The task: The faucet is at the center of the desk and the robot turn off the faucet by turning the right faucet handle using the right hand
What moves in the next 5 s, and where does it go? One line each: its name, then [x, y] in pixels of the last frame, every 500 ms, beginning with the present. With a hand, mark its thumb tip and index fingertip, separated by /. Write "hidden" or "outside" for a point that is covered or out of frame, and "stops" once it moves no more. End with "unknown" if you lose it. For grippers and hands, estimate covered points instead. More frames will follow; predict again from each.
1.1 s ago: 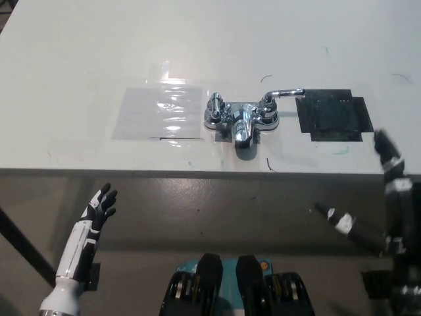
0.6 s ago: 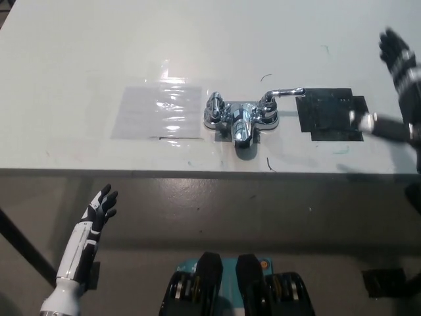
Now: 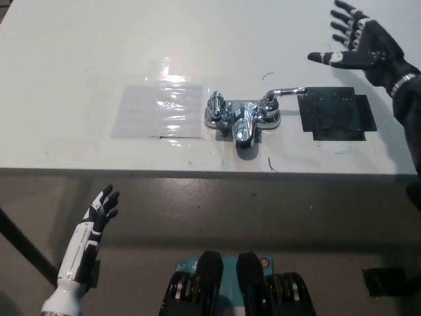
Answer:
chrome faucet lever handle: [284, 94] [284, 94] [284, 94] [284, 94] [280, 95] [271, 98] [269, 100] [263, 102] [259, 102] [262, 103] [268, 104]
left robot hand: [101, 211]/[111, 186] [105, 210]/[115, 185] [106, 210]/[116, 184] [107, 210]/[117, 184] [107, 210]/[117, 184] [107, 209]/[117, 183] [107, 209]/[117, 183] [107, 209]/[116, 183] [106, 208]/[116, 183] stops
right robot hand: [309, 57]/[335, 2] [276, 75]/[291, 25] [265, 95]/[275, 45] [267, 105]/[274, 56] [264, 112]/[268, 62] [255, 123]/[253, 71] [250, 129]/[254, 73] [230, 119]/[257, 66] [214, 106]/[265, 65] [222, 70]/[289, 31] [303, 28]/[374, 3]

